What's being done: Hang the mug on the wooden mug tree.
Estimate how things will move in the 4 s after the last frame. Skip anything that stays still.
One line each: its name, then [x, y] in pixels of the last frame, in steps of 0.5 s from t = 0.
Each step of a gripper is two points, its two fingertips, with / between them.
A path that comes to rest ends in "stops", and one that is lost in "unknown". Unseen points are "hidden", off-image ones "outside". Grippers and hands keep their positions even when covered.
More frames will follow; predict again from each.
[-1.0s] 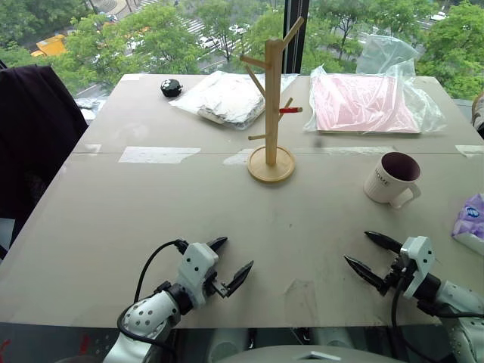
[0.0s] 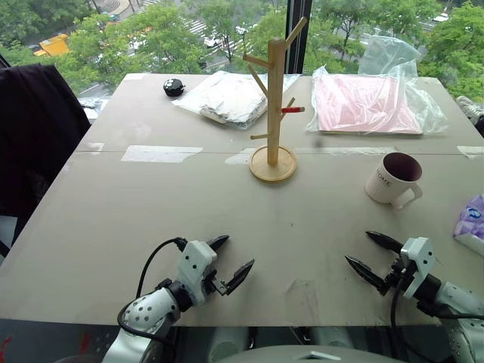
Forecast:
cream mug with dark interior: [393, 180] [392, 182] [390, 184] [379, 190] [344, 175] [311, 141] [295, 129] [291, 133] [287, 135]
left gripper: [229, 236]/[255, 259] [251, 222]/[273, 252] [277, 206]/[293, 243] [284, 198]/[301, 236] [262, 187]/[289, 214] [235, 172]/[270, 190] [228, 177]/[263, 193] [226, 206]/[258, 223] [225, 229]/[253, 247]
right gripper: [365, 231]/[345, 256] [384, 220]/[368, 233] [404, 205]/[395, 208] [403, 193]/[397, 195] [366, 158]/[362, 165] [326, 114]/[326, 120] [319, 119]/[315, 129] [342, 170]/[330, 186] [361, 211]/[341, 232]

